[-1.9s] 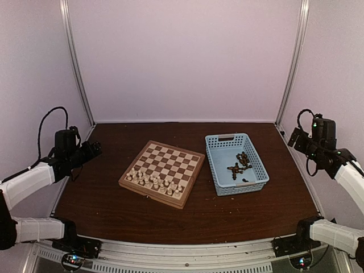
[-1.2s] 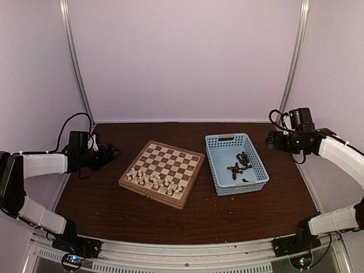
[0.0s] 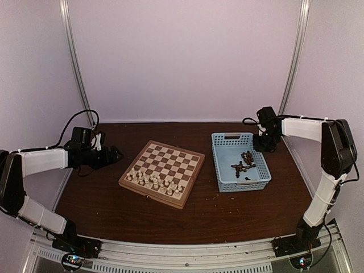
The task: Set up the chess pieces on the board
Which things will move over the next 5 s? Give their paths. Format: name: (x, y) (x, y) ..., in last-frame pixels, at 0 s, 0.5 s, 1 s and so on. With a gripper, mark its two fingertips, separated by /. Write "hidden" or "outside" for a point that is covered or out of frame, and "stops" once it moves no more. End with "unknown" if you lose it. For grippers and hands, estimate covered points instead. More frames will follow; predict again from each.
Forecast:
wooden chessboard with white pieces: (162, 173) (162, 173) (162, 173) (162, 173) (162, 173) (162, 173) (162, 174) (163, 175) (159, 176) (155, 178) (154, 179)
light blue plastic basket: (240, 163) (244, 162) (247, 162) stops
chain of dark brown chess pieces: (240, 168) (245, 168) (250, 167) stops
dark brown pawn: (241, 163) (246, 163) (252, 163) (253, 163) (253, 163) (253, 163) (253, 163) (253, 164) (253, 164) hidden hidden
robot's left gripper: (109, 162)/(124, 156) (116, 157)/(132, 155) (134, 158)/(153, 164) (104, 178)/(112, 176) (117, 186)/(117, 186) (121, 189)/(121, 189) (122, 187)/(122, 187) (122, 177)/(122, 177) (124, 164)/(124, 164) (132, 158)/(132, 158) (131, 156)/(132, 156)
robot's right gripper: (258, 149)/(261, 149) (273, 142)/(283, 144) (228, 130)/(239, 130) (190, 135)/(197, 135) (192, 144)/(192, 144) (199, 147)/(199, 147) (201, 154)/(201, 154) (203, 166)/(203, 166) (195, 181)/(195, 181) (187, 195)/(187, 195) (184, 190)/(184, 190)

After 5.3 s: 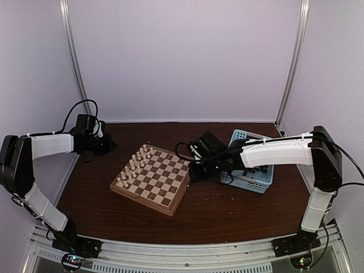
robot's left gripper: (116, 147)/(117, 146) (106, 174)/(106, 174) (113, 195)/(113, 195) (117, 194)/(117, 194) (119, 189)/(119, 189) (118, 178)/(118, 178) (107, 168)/(108, 167) (105, 161)/(109, 159) (100, 158)/(104, 157) (100, 157)/(104, 155) (104, 153)/(108, 151)
robot's right gripper: (191, 175)/(191, 175) (195, 150)/(195, 150) (196, 157)/(196, 157) (196, 157)/(196, 157) (196, 161)/(196, 161) (201, 159)/(201, 159) (215, 141)/(219, 141) (206, 116)/(222, 124) (219, 80)/(224, 101) (232, 99)/(243, 115) (231, 122)/(248, 133)

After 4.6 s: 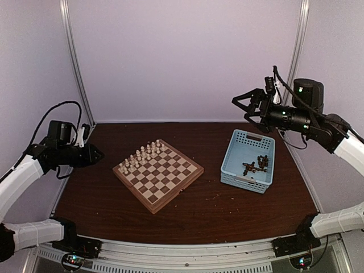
robot's left gripper: (100, 157)/(104, 155) (105, 153)/(109, 152) (109, 150)/(114, 149) (107, 149)/(116, 148) (103, 147)/(117, 144) (102, 143)/(116, 141) (101, 142)/(114, 140) (100, 144)/(114, 142) (100, 144)/(114, 142) (101, 144)/(114, 142) (103, 146)/(115, 143)
robot's right gripper: (233, 101)/(244, 116) (231, 123)/(248, 133) (237, 140)/(251, 144) (240, 146)/(251, 147) (242, 154)/(250, 155) (242, 155)/(249, 154) (239, 161)/(246, 158) (243, 161)/(248, 158) (243, 164)/(248, 162) (245, 159)/(250, 157) (249, 152)/(255, 151)

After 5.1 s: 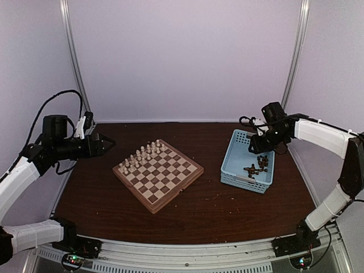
robot's left gripper: (103, 146)/(115, 143) (106, 144)/(118, 140) (105, 141)/(118, 138) (105, 141)/(117, 138) (117, 142)/(128, 141) (130, 145)/(139, 146) (131, 142)/(140, 144) (132, 141)/(141, 143) (133, 139)/(143, 141) stops
robot's right gripper: (249, 150)/(256, 149) (250, 146)/(257, 146) (251, 146)/(258, 145) (251, 148)/(259, 149) (245, 157)/(252, 157) (241, 167)/(250, 163) (242, 168)/(250, 164) (244, 166)/(248, 165) (243, 158)/(250, 156) (245, 167)/(253, 164) (248, 165)/(250, 164)

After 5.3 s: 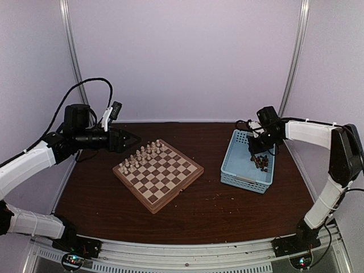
chain of dark brown chess pieces: (255, 159) (249, 155) (246, 159) (246, 154) (248, 156) (249, 162) (250, 151) (242, 142) (237, 137) stops
dark brown pawn: (252, 159) (249, 159) (244, 162) (245, 156) (247, 157) (248, 162) (249, 152) (239, 143) (233, 138) stops
robot's left gripper: (131, 136)/(141, 140) (138, 138)/(147, 142) (156, 142)/(163, 148) (178, 141)/(187, 151) (187, 137)/(196, 148) (187, 138)/(196, 149) (188, 140)/(197, 150) (209, 144)/(218, 155) (220, 147)/(227, 155) (227, 149)/(232, 154) (213, 153)/(218, 165)
robot's right gripper: (250, 150)/(251, 150) (249, 140)/(250, 140) (245, 146)/(246, 146) (245, 142)/(246, 142) (248, 138)/(249, 138) (252, 139)/(253, 139) (250, 137)/(251, 137) (239, 130)/(240, 130) (239, 121)/(239, 121) (239, 119)/(239, 119) (240, 123)/(240, 123)

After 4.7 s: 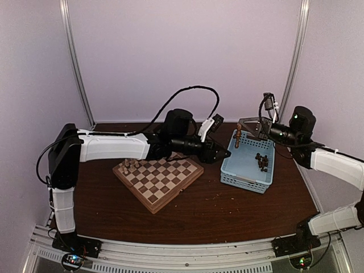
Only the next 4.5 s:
chain of dark brown chess pieces: (238, 136) (239, 139) (236, 141) (231, 138) (230, 139) (229, 139) (228, 140) (227, 141) (233, 141) (238, 142)
dark brown pawn: (234, 136) (235, 141) (232, 144) (227, 141) (225, 141) (224, 142) (223, 143) (222, 144) (208, 153) hidden
robot's left gripper: (224, 149)/(230, 155) (214, 150)/(217, 165) (220, 141)/(222, 157) (220, 133)/(223, 149) (221, 134)/(223, 148) (222, 136)/(223, 147) (223, 139)/(224, 148) (223, 143)/(223, 145) (206, 156)/(207, 158) (159, 175)/(160, 176)
robot's right gripper: (239, 121)/(239, 121) (238, 124)/(238, 124) (234, 126)/(234, 126) (231, 120)/(230, 120) (229, 121)/(228, 121) (227, 122)/(227, 122) (227, 122)/(226, 123) (226, 124)/(225, 124) (232, 124)/(232, 124) (237, 128)/(238, 128)

